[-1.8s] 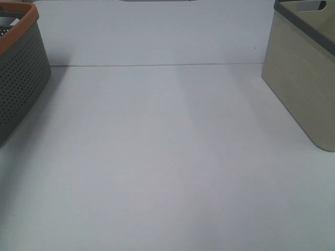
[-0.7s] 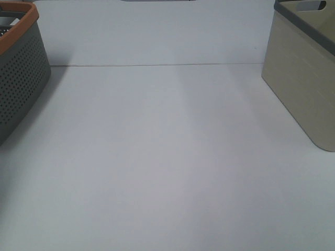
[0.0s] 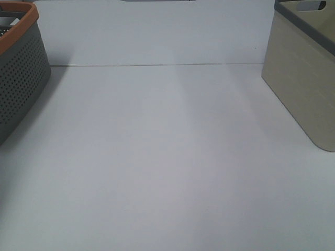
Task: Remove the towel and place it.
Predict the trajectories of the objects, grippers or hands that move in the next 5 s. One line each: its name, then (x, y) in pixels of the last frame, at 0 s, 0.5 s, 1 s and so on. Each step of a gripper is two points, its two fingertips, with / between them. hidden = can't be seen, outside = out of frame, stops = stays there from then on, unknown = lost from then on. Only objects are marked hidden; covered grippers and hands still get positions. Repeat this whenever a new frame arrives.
brown towel: hidden hidden hidden hidden hidden hidden hidden (17, 26) (80, 36) (128, 45) (143, 51)
right gripper: outside outside outside outside outside outside outside (319, 161)/(332, 159) (286, 94)/(302, 85) (246, 52)/(265, 37) (208, 57)/(230, 41)

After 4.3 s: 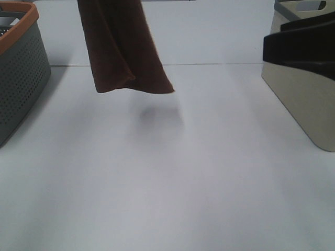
brown towel: (121, 42) (136, 48) (151, 54) (159, 60) (148, 58) (154, 60) (150, 60) (148, 61) (148, 65) (133, 62) (132, 58)
right gripper: (264, 49)/(282, 36) (226, 55)/(246, 39) (188, 60)/(211, 42) (153, 67)/(178, 48) (129, 69)/(149, 58) (120, 69)/(140, 60) (113, 87)/(133, 77) (113, 94)/(124, 89) (128, 94)/(132, 92) (177, 67)/(180, 64) (186, 39)/(189, 37)

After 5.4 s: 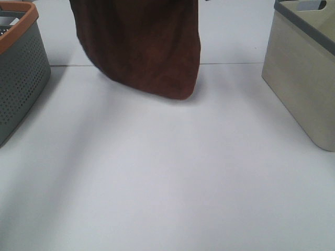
brown towel: (141, 37) (150, 61) (158, 85) (157, 107) (159, 116) (158, 126) (160, 143) stops
left gripper: outside outside (94, 67)/(92, 64) (85, 114)/(83, 112) (81, 141)/(79, 139) (78, 155)/(75, 151) (80, 161)/(74, 151) (85, 154)/(71, 142) (90, 112)/(60, 99) (85, 63)/(47, 55) outside
right gripper: outside outside (222, 76)/(224, 73) (219, 113)/(222, 111) (226, 146)/(229, 143) (225, 153)/(230, 151) (226, 176)/(241, 171) (220, 144)/(243, 140) (227, 64)/(258, 63) (247, 18)/(286, 18) outside

